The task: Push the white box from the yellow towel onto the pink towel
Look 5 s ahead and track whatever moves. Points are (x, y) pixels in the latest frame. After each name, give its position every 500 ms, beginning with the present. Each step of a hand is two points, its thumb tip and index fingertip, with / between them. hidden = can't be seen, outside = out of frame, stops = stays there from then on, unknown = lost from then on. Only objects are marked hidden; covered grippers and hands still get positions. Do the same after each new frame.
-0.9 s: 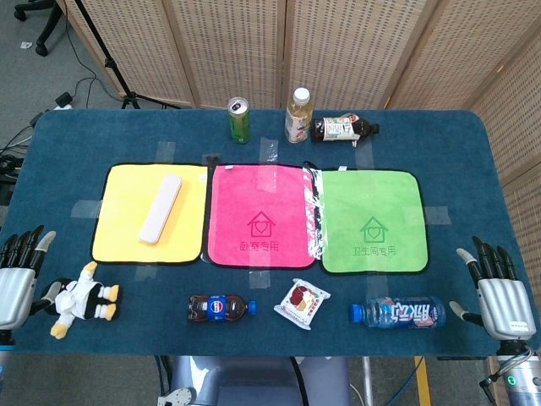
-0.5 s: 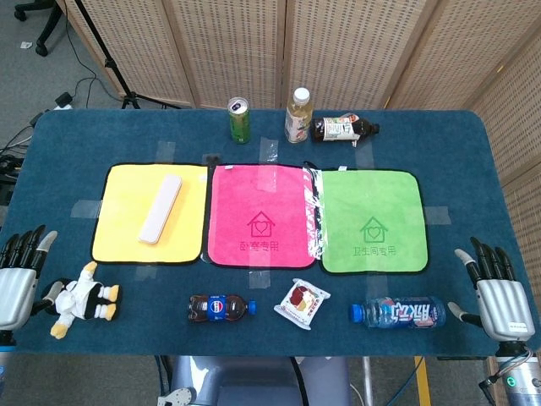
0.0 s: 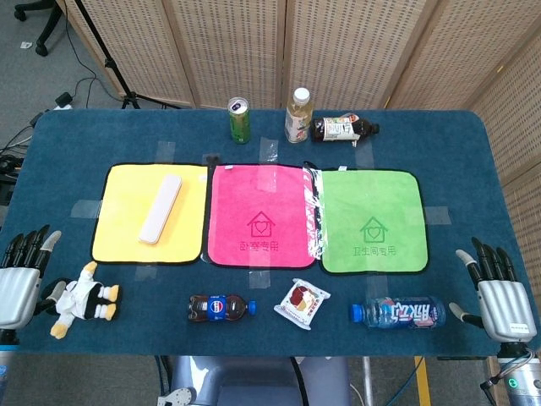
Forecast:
white box: (161, 209) (161, 209) (161, 209) (161, 209) (161, 209) (161, 209) (165, 209) (175, 207) (186, 206) (195, 205) (203, 207)
left robot hand: (63, 282)/(59, 233) (73, 284)/(68, 236) (97, 265)/(86, 217) (119, 239)/(104, 203) (144, 217)/(128, 190) (155, 215)/(140, 190) (169, 214)/(154, 190) (183, 216)/(169, 191) (194, 216)/(181, 189) (204, 214)/(191, 186) (211, 217)/(199, 187)
right robot hand: (451, 304)/(457, 251) (450, 305)/(456, 252) (445, 307)/(449, 254) (444, 307)/(446, 255) (440, 308)/(441, 257) (442, 308)/(442, 257) (440, 308)/(440, 257) (437, 307)/(436, 258) stops

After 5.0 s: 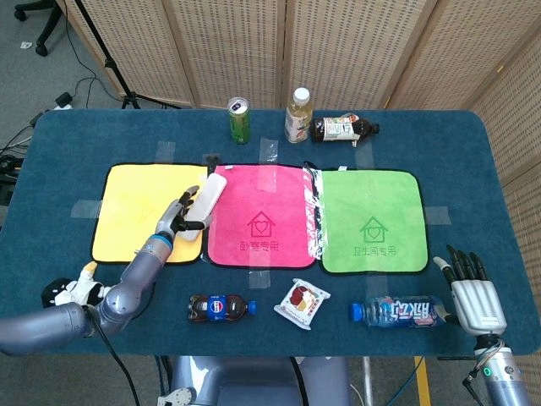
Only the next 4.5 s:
white box: (203, 207) (211, 211) (214, 211) (230, 213) (248, 215) stops
left robot hand: (211, 217)/(199, 187) (219, 220)/(207, 191) (221, 222)/(210, 191) (238, 226)/(227, 195) (254, 230)/(245, 198) (242, 229)/(232, 195) (195, 237)/(190, 194) (129, 270)/(132, 222) (107, 284)/(112, 238) (101, 288)/(106, 240)
right robot hand: (435, 306)/(434, 258) (435, 306)/(434, 259) (442, 300)/(445, 250) (444, 299)/(449, 247) (443, 299)/(448, 248) (440, 301)/(445, 250) (437, 305)/(440, 253) (433, 310)/(434, 257) (429, 315)/(430, 261) (426, 318)/(428, 266)

